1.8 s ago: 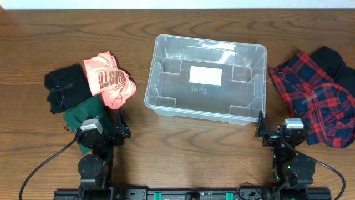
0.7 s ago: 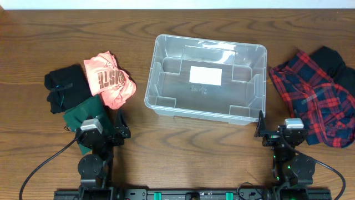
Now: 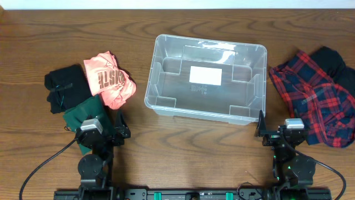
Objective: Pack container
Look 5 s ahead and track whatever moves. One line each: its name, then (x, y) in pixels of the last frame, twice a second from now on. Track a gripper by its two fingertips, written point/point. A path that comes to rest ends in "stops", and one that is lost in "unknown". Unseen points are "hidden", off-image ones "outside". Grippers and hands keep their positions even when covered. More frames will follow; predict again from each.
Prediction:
red plaid shirt: (315, 100) (315, 100) (315, 100) (315, 99) (315, 98) (314, 97) (316, 91) (256, 40) (202, 73) (208, 90) (209, 90)
robot's left gripper: (92, 115)/(119, 110) (92, 114)/(120, 109) (88, 102)/(119, 95) stops
robot's right gripper: (262, 111)/(293, 110) (269, 109)/(302, 110) (279, 98)/(313, 101) (297, 100)/(331, 101) (291, 112)/(321, 109) (304, 110)/(306, 110) (312, 91)/(312, 91) (271, 59)/(272, 59) (221, 82)/(221, 81) (219, 94)/(231, 83) (263, 61)/(263, 61)

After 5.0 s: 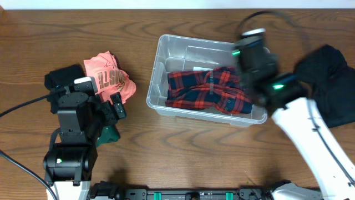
large black garment: (330, 87) (330, 87) (330, 87) (330, 87) (330, 87) (330, 87) (330, 87) (332, 85) (311, 58) (241, 39) (217, 62)
robot's right gripper: (263, 61)/(263, 61) (301, 80)/(301, 80) (274, 68)/(274, 68) (266, 52)/(266, 52) (275, 62)/(295, 65) (320, 86)/(347, 87) (311, 91)/(337, 89) (332, 89)/(333, 89) (314, 55)/(315, 55) (244, 52)/(245, 51) (202, 80)/(203, 79)

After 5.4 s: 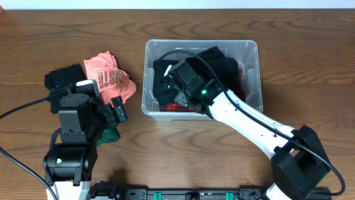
folded navy garment: hidden hidden hidden hidden hidden (350, 75) (254, 39) (212, 58) (201, 66) (193, 70) (187, 73)
robot's right gripper: (185, 92)/(198, 72) (292, 66)/(328, 68) outside outside outside outside (266, 46)/(267, 46) (235, 68)/(235, 68) (212, 64)/(212, 64) (188, 81)/(198, 67) (204, 51)/(208, 49)

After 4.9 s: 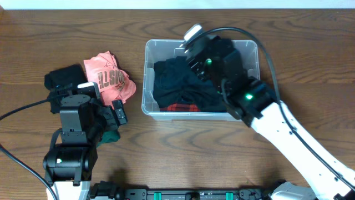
folded green garment: (90, 123) (90, 123) (90, 123) (90, 123) (93, 122) (98, 120) (106, 107) (156, 73) (215, 72) (231, 75) (233, 78)
robot's left gripper: (91, 109)/(121, 102) (91, 109)/(121, 102) (91, 109)/(121, 102) (75, 122)/(102, 106) (64, 147)/(81, 124) (88, 129)/(95, 121) (99, 108)/(100, 107) (154, 72)/(156, 72) (225, 70)/(226, 71) (223, 75)/(225, 75) (179, 76)/(201, 78)
robot's right gripper: (196, 48)/(209, 39) (192, 79)/(194, 79) (192, 72)/(208, 67) (256, 67)/(277, 67) (260, 72)/(282, 73) (261, 74)/(282, 74) (281, 71)/(302, 74) (304, 74)/(327, 80) (302, 74)/(324, 81) stops

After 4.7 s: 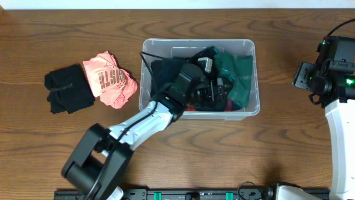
pink printed shirt: (109, 79) (109, 79) (110, 79) (113, 77) (124, 69) (137, 61) (193, 80) (200, 85) (199, 86) (199, 88) (200, 85)
robot's left gripper: (211, 85)/(232, 85) (127, 63)/(152, 59) (92, 89)/(110, 74) (105, 88)/(115, 79) (109, 81)/(109, 80) (125, 57)/(125, 57) (200, 84)/(200, 84) (194, 86)/(195, 87) (181, 74)/(191, 80) (193, 94)/(195, 95) (199, 94)/(200, 95)

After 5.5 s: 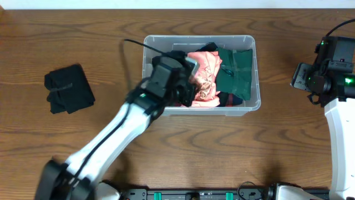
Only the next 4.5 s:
small folded black garment: (69, 89) (69, 89) (69, 89) (69, 89) (69, 89) (70, 89) (78, 77) (122, 67) (174, 65) (170, 74)
robot's left gripper: (194, 83)/(200, 86) (199, 61)/(206, 64) (196, 71)/(205, 75) (83, 64)/(112, 56) (35, 96)/(53, 78) (49, 98)/(66, 82) (72, 83)/(73, 81) (115, 47)/(117, 47) (165, 64)/(167, 64) (146, 71)/(171, 70)
robot's right gripper: (300, 76)/(322, 82) (298, 75)/(320, 82) (298, 75)/(320, 82) (297, 76)/(320, 82) (297, 76)/(320, 82) (296, 79)/(318, 85) stops

